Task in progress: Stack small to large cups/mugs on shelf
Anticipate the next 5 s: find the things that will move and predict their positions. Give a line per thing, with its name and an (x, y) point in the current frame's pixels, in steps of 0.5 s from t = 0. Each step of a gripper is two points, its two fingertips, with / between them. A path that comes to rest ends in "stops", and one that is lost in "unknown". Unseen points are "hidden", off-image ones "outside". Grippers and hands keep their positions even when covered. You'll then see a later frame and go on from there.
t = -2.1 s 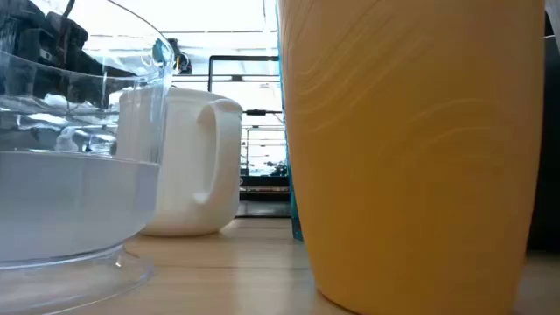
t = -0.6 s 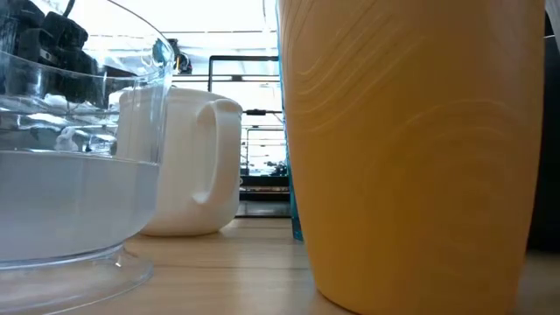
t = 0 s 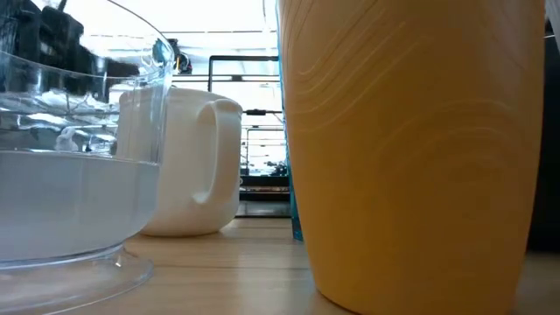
robot's left gripper: (141, 66)/(139, 64) outside outside outside outside outside outside outside outside outside outside
robot's right gripper: (435, 54)/(435, 54) outside outside outside outside outside outside (433, 17)/(433, 17) (430, 21)/(430, 21) stops

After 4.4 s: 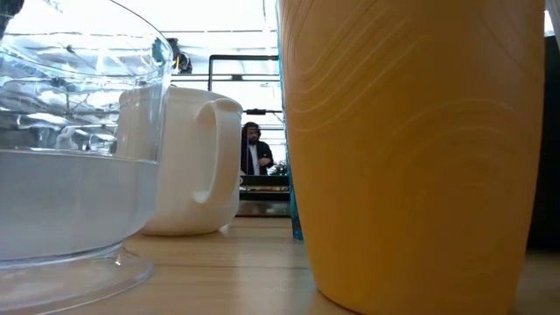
orange patterned cup: (413, 151) (413, 151) (413, 151) (413, 151) (413, 151) (413, 151) (417, 151) (422, 153) (427, 154) (431, 153) (432, 153)
robot's left gripper: outside outside outside outside (257, 16)/outside (250, 28)/(277, 4) (253, 38)/(280, 14) (250, 48)/(277, 25) (284, 31)/(285, 30) (285, 33)/(285, 33) outside
robot's right gripper: (429, 21)/(429, 21) (432, 24)/(432, 24) (432, 24)/(432, 24) (435, 26)/(435, 26) (439, 29)/(439, 29) (439, 29)/(438, 29) (438, 29)/(438, 29) (438, 29)/(438, 29) (438, 28)/(438, 28) (439, 30)/(439, 30) (437, 34)/(437, 34)

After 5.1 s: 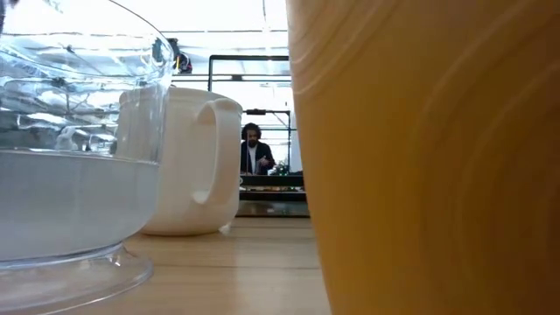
translucent blue tumbler: hidden hidden (259, 11) (239, 29) (248, 37) hidden hidden hidden hidden hidden hidden
robot's left gripper: outside outside outside (197, 28)/(197, 28) (230, 10)/(230, 10) outside outside outside outside outside outside
robot's right gripper: (435, 35)/(435, 35) (430, 38)/(430, 38) (419, 45)/(419, 45) (410, 45)/(410, 45) (375, 34)/(374, 38) (363, 13)/(360, 44) outside outside outside outside outside

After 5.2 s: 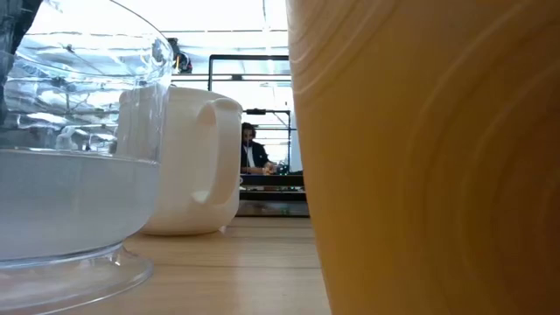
robot's right gripper: outside outside outside outside outside outside outside outside/(318, 28) (318, 32)/(322, 50) (326, 71)/(335, 86) (329, 107)/(338, 116)

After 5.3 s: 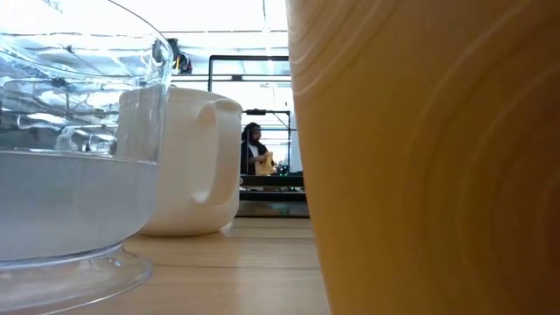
robot's right gripper: (319, 127)/(330, 133) (317, 148)/(329, 152) (314, 161)/(326, 166) (308, 164)/(321, 170) (312, 171)/(324, 175) (314, 177)/(327, 180) (315, 180)/(329, 183) (314, 179)/(327, 184) (313, 178)/(326, 181) (312, 178)/(324, 180) (309, 178)/(319, 178)

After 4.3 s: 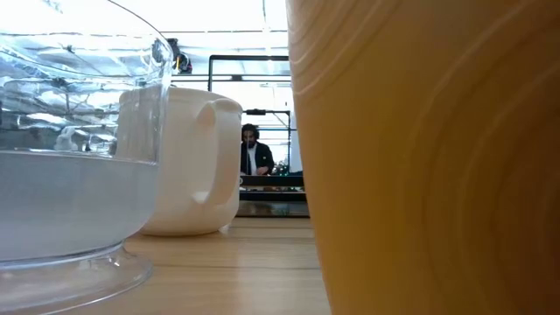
robot's right gripper: (313, 178)/(325, 181) (310, 178)/(321, 178) (310, 180)/(323, 181) (314, 184)/(327, 185) (316, 173)/(328, 174) (324, 183)/(333, 183) (337, 161)/(344, 162) (361, 48)/(361, 79) outside/(397, 26) outside outside

